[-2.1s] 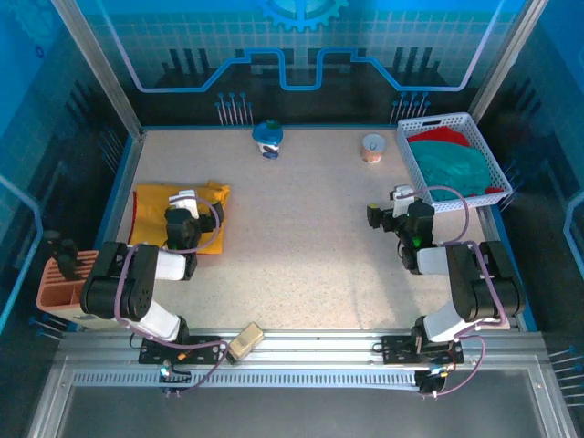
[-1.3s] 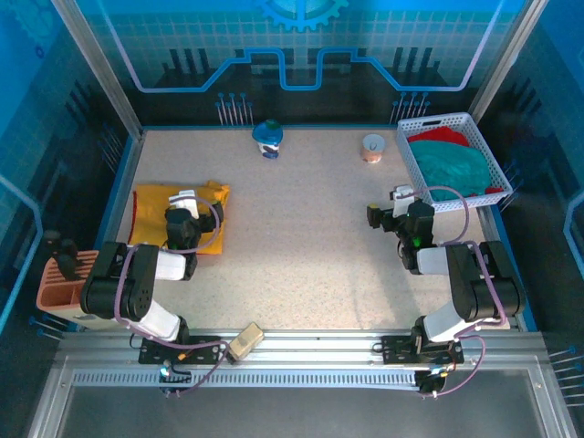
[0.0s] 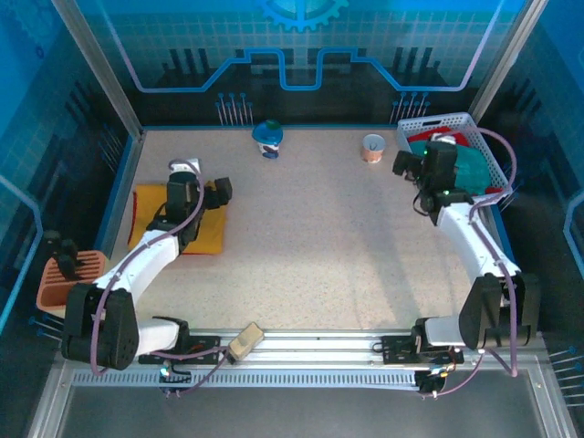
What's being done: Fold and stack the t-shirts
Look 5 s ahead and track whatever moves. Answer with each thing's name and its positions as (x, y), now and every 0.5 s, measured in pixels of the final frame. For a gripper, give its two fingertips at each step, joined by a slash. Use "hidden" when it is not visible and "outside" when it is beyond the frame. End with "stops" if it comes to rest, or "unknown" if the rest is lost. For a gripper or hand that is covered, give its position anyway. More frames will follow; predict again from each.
teal t-shirt: (450, 169) (448, 169) (446, 169) (439, 171) (432, 173) (409, 187) (334, 236) (324, 244) stops
robot's left gripper: (194, 187)/(223, 182) (215, 214)/(238, 211) (218, 229)/(242, 227) (219, 234)/(242, 231) (222, 235)/(245, 232) (228, 235)/(250, 232) (225, 239)/(247, 236) (234, 255)/(255, 251) (262, 265)/(282, 265) (262, 261)/(282, 260) (258, 259)/(278, 259)
robot's right gripper: (405, 158)/(438, 169) (431, 165)/(453, 184) (427, 165)/(444, 183) (433, 179)/(434, 180) (453, 154)/(454, 155) (412, 170)/(413, 170) (312, 235)/(331, 232) (326, 227)/(356, 227) (355, 243)/(380, 249) (355, 254)/(369, 260) (364, 258)/(364, 258)

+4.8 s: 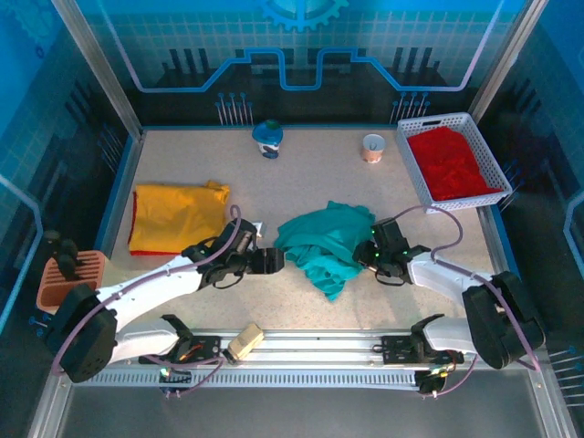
teal t-shirt: (325, 244) (323, 242) (323, 231) (321, 226) stops
robot's left gripper: (261, 260)/(281, 260) (255, 260)/(275, 260) (253, 261)/(273, 261) (247, 269)/(268, 268) (255, 275)/(276, 273) (314, 263)/(335, 265) (318, 278)/(334, 279) (315, 267)/(315, 267) (320, 275)/(331, 277) (329, 273)/(339, 274) (329, 275)/(329, 275)
robot's right gripper: (358, 255)/(368, 260) (367, 249)/(367, 249) (348, 180)/(348, 180) (307, 120)/(317, 124) (327, 187)/(350, 193) (357, 244)/(379, 251) (368, 240)/(390, 251) stops

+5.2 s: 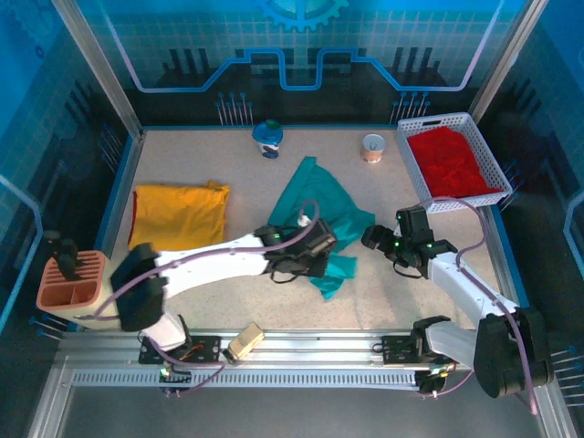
teal t-shirt: (318, 224) (297, 239) (282, 247) (290, 244) (331, 236) (361, 218) (318, 206) stops
robot's left gripper: (316, 265)/(316, 265) (225, 264)/(225, 264) (221, 261)/(222, 261) (235, 254)/(235, 254) (283, 219)/(283, 219) (277, 265)/(281, 264) (257, 278)/(272, 275) (280, 278)/(296, 279) (285, 275)/(302, 276) (276, 280)/(292, 281) (267, 282)/(284, 282)
robot's right gripper: (367, 238)/(389, 250) (354, 233)/(377, 245) (347, 231)/(365, 239) (352, 227)/(353, 227) (397, 188)/(397, 188) (346, 133)/(347, 133) (275, 137)/(303, 139) (314, 193)/(340, 190) (319, 218)/(329, 216) (320, 226)/(328, 225) (334, 219)/(334, 219)

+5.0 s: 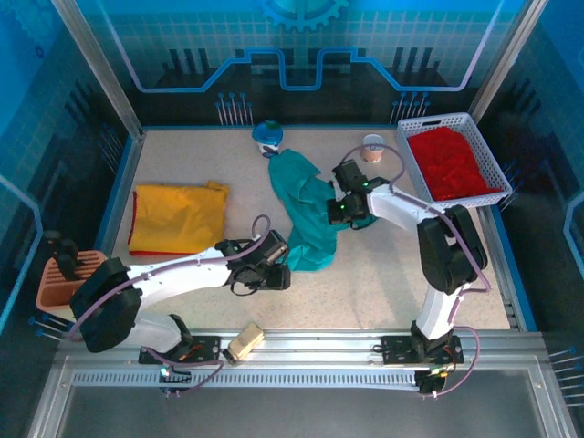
teal t-shirt: (319, 208) (339, 202) (344, 199) (343, 198) (342, 197) (330, 206) (322, 208) (323, 208) (326, 210) (328, 213) (330, 215)
robot's left gripper: (267, 282)/(284, 282) (272, 284)/(287, 285) (306, 260)/(323, 265) (322, 251)/(335, 258) (311, 242)/(312, 242) (241, 219)/(246, 217) (236, 245)/(251, 239) (248, 281)/(265, 276) (253, 263)/(267, 260) (251, 259)/(253, 259) (244, 260)/(260, 258)
robot's right gripper: (335, 218)/(335, 218) (395, 141)/(413, 149) (367, 187)/(396, 197) (380, 229)/(409, 241) (381, 233)/(409, 245) (381, 233)/(408, 246) (382, 232)/(407, 243) (387, 230)/(391, 232) (387, 219)/(388, 219) (378, 178)/(393, 195) (392, 215)/(407, 228)

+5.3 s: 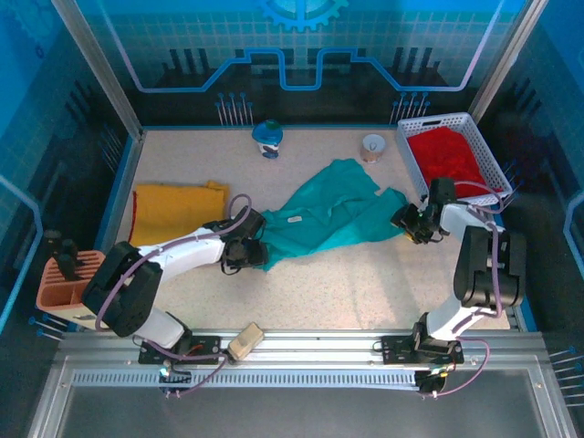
teal t-shirt: (331, 216) (331, 216) (331, 216) (331, 216) (331, 216) (331, 216) (331, 216) (332, 216) (332, 217) (330, 224) (326, 246)
robot's left gripper: (245, 261)/(261, 259) (253, 251)/(257, 250) (255, 250)/(255, 250) (255, 250)/(255, 250) (255, 250)/(255, 250) (256, 250)/(256, 250) (256, 250)/(256, 250) (256, 250)/(257, 250) (256, 250)/(256, 250) (240, 251)/(240, 251) (220, 279)/(221, 279)
robot's right gripper: (394, 223)/(404, 233) (397, 224)/(399, 227) (398, 223)/(404, 229) (392, 237)/(398, 242) (392, 236)/(397, 241) (391, 236)/(397, 241) (393, 219)/(397, 223) (395, 220)/(396, 220) (401, 217)/(402, 217) (417, 244)/(418, 244) (419, 278)/(420, 278)

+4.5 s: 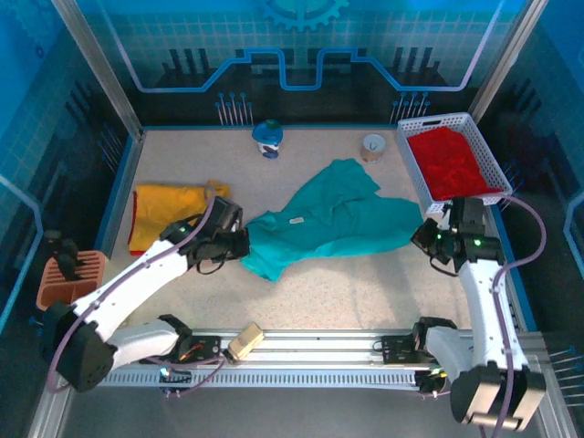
teal t-shirt: (330, 223) (326, 245) (325, 255) (325, 257) (325, 257) (322, 256) (313, 252) stops
robot's left gripper: (244, 248)/(244, 248) (222, 275)/(223, 275) (212, 278)/(228, 273) (273, 232)/(290, 234) (319, 226)/(334, 234) (311, 218)/(311, 218) (254, 168)/(258, 169) (228, 191)/(245, 191) (270, 242)/(287, 247) (254, 256)/(272, 258) (247, 258)/(266, 260)
robot's right gripper: (416, 237)/(417, 237) (419, 274)/(419, 274) (411, 265)/(434, 287) (402, 241)/(424, 260) (394, 240)/(416, 258) (394, 238)/(416, 256) (390, 247)/(409, 265) (388, 246)/(409, 262) (410, 226)/(426, 240) (413, 232)/(420, 242) (419, 226)/(419, 227)

